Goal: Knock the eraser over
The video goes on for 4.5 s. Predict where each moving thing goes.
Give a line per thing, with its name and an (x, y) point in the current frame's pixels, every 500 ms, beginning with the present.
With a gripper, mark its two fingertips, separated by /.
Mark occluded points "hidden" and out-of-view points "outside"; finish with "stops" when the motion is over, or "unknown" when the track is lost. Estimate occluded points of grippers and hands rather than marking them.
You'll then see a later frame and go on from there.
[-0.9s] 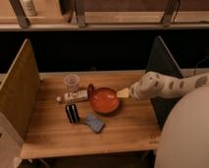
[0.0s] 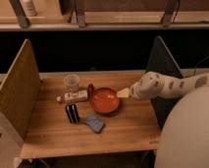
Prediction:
robot's right gripper: (139, 96)/(117, 98) (139, 96)/(117, 98) (134, 97)/(121, 97) (127, 99)/(126, 99) (110, 108)/(109, 109) (100, 113)/(99, 113) (100, 113)/(99, 113) (90, 116)/(89, 117) (80, 120)/(79, 121) (71, 121)/(70, 122)

